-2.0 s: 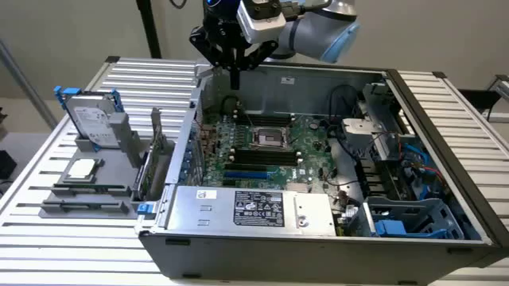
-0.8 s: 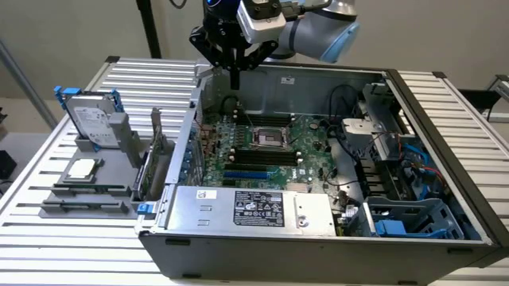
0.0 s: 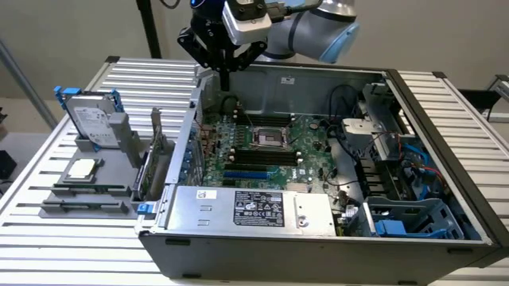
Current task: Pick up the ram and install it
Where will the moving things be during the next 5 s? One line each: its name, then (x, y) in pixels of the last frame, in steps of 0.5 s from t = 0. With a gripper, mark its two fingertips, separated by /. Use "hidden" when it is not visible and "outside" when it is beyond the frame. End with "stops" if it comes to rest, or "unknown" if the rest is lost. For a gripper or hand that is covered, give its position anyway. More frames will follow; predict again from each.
gripper: (228, 86)/(227, 86) (214, 88)/(213, 88) (199, 90)/(199, 90) (185, 92)/(184, 92) (170, 94)/(169, 94) (155, 95)/(155, 95) (140, 97)/(140, 97) (125, 99)/(124, 99) (110, 101)/(109, 101) (94, 103)/(94, 102) (79, 105)/(78, 105)

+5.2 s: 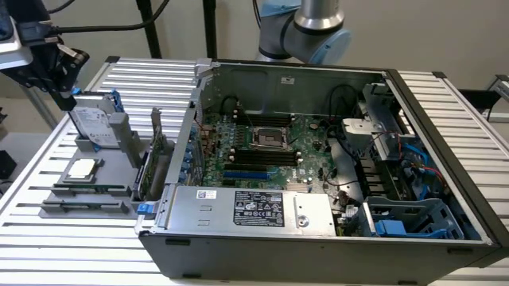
gripper: (72, 106)/(72, 106) (59, 109)/(59, 109) (54, 115)/(53, 115) (50, 118)/(50, 118) (50, 119)/(49, 119) (50, 119)/(49, 119) (50, 119)/(49, 119) (50, 120)/(49, 120) stops

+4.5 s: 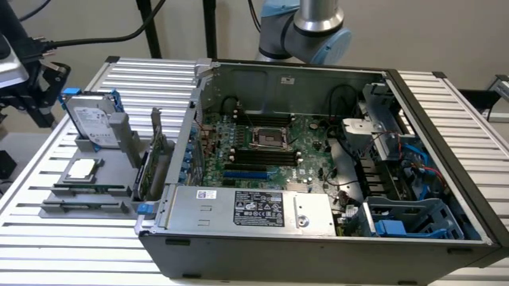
gripper: (49, 122)/(48, 122) (49, 124)/(49, 124) (49, 125)/(49, 125) (50, 127)/(49, 127) (50, 128)/(49, 128) (50, 130)/(50, 130) (50, 131)/(50, 131) (51, 133)/(50, 133) (51, 134)/(51, 134) stops

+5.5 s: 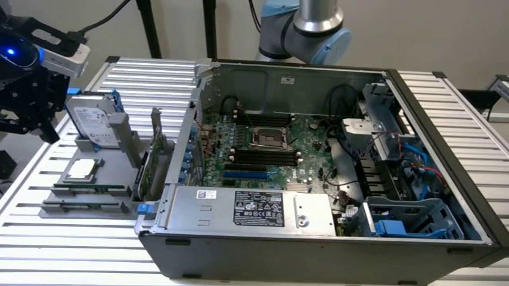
gripper: (52, 139)/(52, 139) (53, 140)/(53, 140) (54, 142)/(54, 142) (57, 143)/(57, 143) (60, 146)/(60, 146) (58, 152)/(58, 153) (58, 157)/(58, 157) (57, 158)/(56, 159) (55, 159)/(54, 160) (59, 156)/(53, 166) (63, 158)/(55, 171)

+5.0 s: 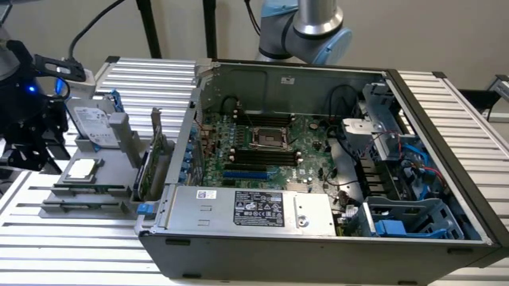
gripper: (63, 158)/(55, 171) (66, 162)/(59, 175) (68, 166)/(62, 179) (69, 171)/(63, 185) (70, 178)/(63, 192) (72, 183)/(66, 197) (75, 188)/(69, 202) (79, 192)/(73, 206) (82, 194)/(77, 208) (84, 197)/(79, 210) (86, 199)/(81, 212)

